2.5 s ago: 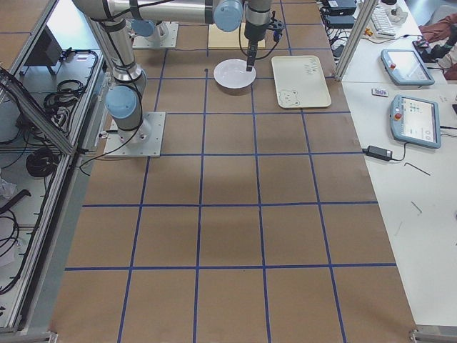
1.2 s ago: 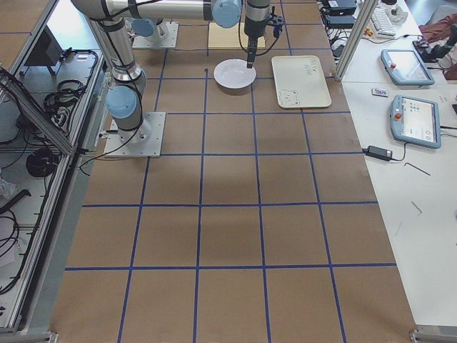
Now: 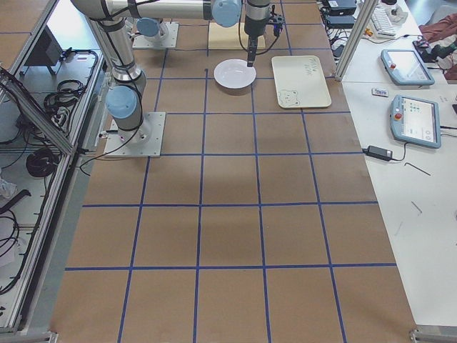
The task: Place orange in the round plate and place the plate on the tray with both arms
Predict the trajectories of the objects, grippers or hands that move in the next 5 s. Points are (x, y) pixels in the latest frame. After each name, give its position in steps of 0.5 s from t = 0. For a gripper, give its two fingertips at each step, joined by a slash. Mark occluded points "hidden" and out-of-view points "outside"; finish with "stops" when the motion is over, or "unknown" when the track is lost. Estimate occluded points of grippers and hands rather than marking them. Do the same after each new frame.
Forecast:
orange: hidden hidden hidden hidden hidden (238, 57) (237, 63) (236, 68) hidden hidden hidden
right gripper: (250, 66)/(250, 62) (250, 66)/(250, 62) (250, 66)/(250, 62) (250, 67)/(250, 63) (250, 68)/(250, 64) (250, 69)/(250, 65) (250, 72)/(250, 67) (251, 74)/(251, 70) (251, 80)/(251, 76) (252, 87)/(252, 82) (252, 94)/(252, 89)

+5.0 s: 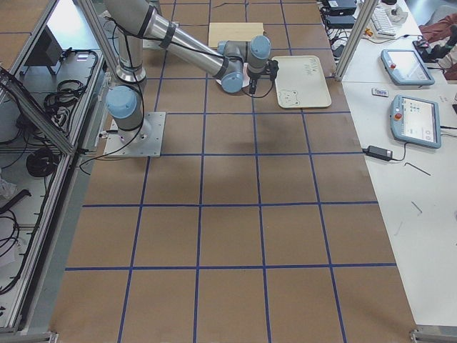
white round plate: (234, 74) (234, 74) (234, 74) (234, 74) (234, 74) (240, 71) (250, 64) (267, 57) (286, 59) (292, 68) (296, 74)
right gripper: (252, 94)/(252, 89) (249, 93)/(249, 88) (246, 92)/(246, 87) (244, 92)/(244, 86) (243, 90)/(243, 86) (248, 88)/(248, 84) (257, 81)/(257, 78) (273, 76)/(272, 73) (291, 79)/(290, 76) (297, 87)/(297, 83) (301, 92)/(301, 88)

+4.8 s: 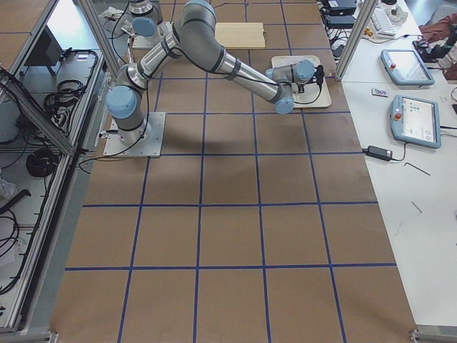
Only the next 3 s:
right gripper: (301, 91)/(301, 88) (302, 93)/(302, 89) (303, 95)/(303, 90) (290, 88)/(290, 83) (273, 80)/(273, 75) (257, 71)/(257, 67) (250, 64)/(250, 60)

